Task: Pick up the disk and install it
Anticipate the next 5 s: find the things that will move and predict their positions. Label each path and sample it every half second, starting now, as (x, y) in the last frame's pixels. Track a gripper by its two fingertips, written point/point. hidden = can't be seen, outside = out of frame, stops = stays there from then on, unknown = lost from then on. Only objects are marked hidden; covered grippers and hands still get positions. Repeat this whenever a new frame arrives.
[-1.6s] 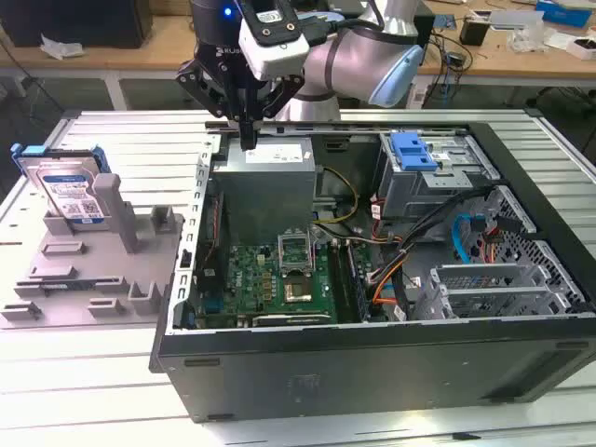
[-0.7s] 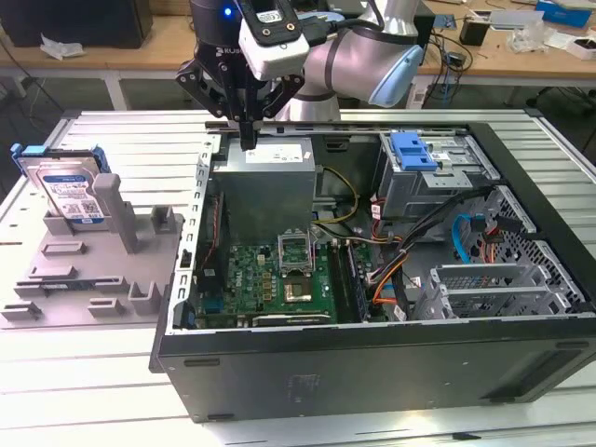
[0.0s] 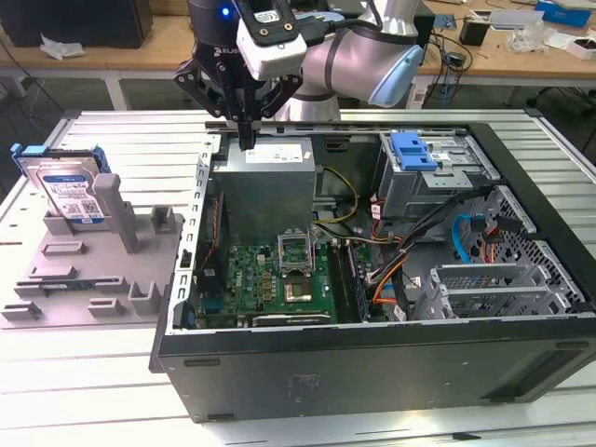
gripper: (244, 146)/(244, 146) (235, 145)/(234, 145) (222, 141)/(221, 141) (211, 140)/(211, 140) (191, 137)/(190, 137) (178, 135)/(178, 135) (165, 132)/(164, 132) (152, 130)/(151, 130) (140, 128)/(140, 128) (127, 125)/(127, 125) (114, 123)/(114, 123)

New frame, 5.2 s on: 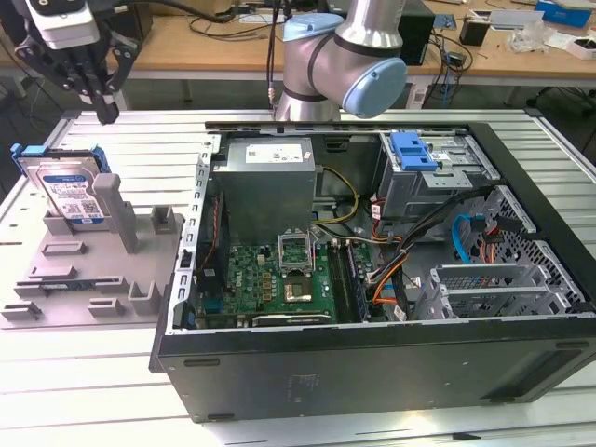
gripper: (109, 122)/(109, 122) (96, 119)/(95, 119) (83, 117)/(83, 117) (66, 114)/(66, 114) (51, 112)/(50, 112) (36, 111)/(35, 111) (32, 110)/(32, 110) stops

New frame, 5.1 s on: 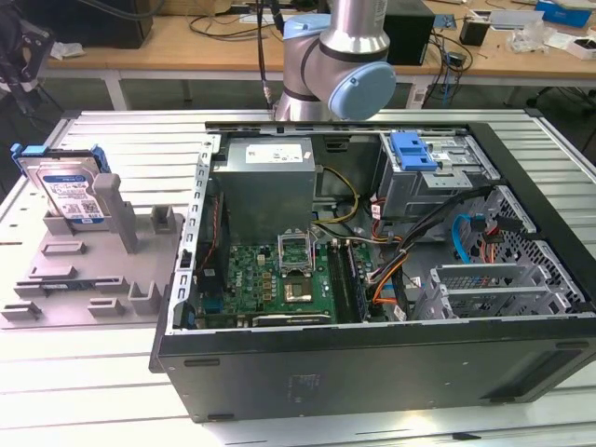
gripper: (29, 110)/(29, 110) (28, 110)/(28, 110) (36, 109)/(19, 111) (38, 109)/(15, 112) (38, 109)/(13, 113) (39, 107)/(9, 114) stops

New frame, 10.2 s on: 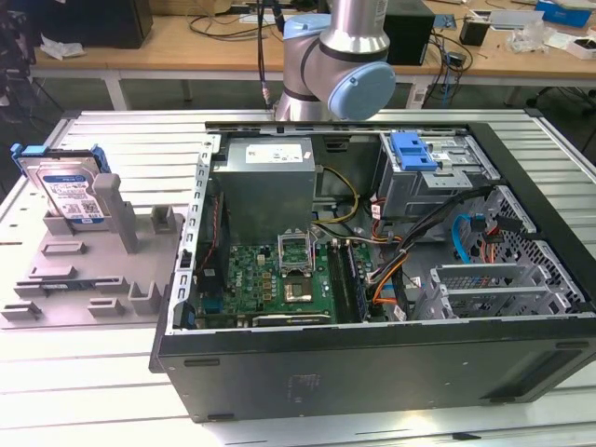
gripper: (27, 109)/(14, 123) (27, 110)/(14, 124) (25, 111)/(13, 125) (26, 112)/(13, 126) (27, 114)/(15, 128) (28, 116)/(16, 130) (29, 118)/(17, 132) (31, 121)/(19, 135) (32, 123)/(20, 137) stops

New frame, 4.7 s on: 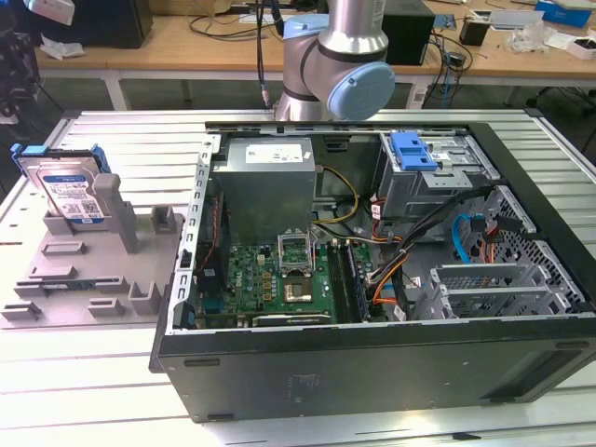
gripper: (33, 125)/(22, 140) (33, 127)/(22, 141) (34, 129)/(23, 143) (35, 131)/(24, 145) (36, 132)/(25, 146) (36, 134)/(25, 148) (36, 135)/(25, 150) (36, 137)/(25, 152) (37, 139)/(26, 154) stops

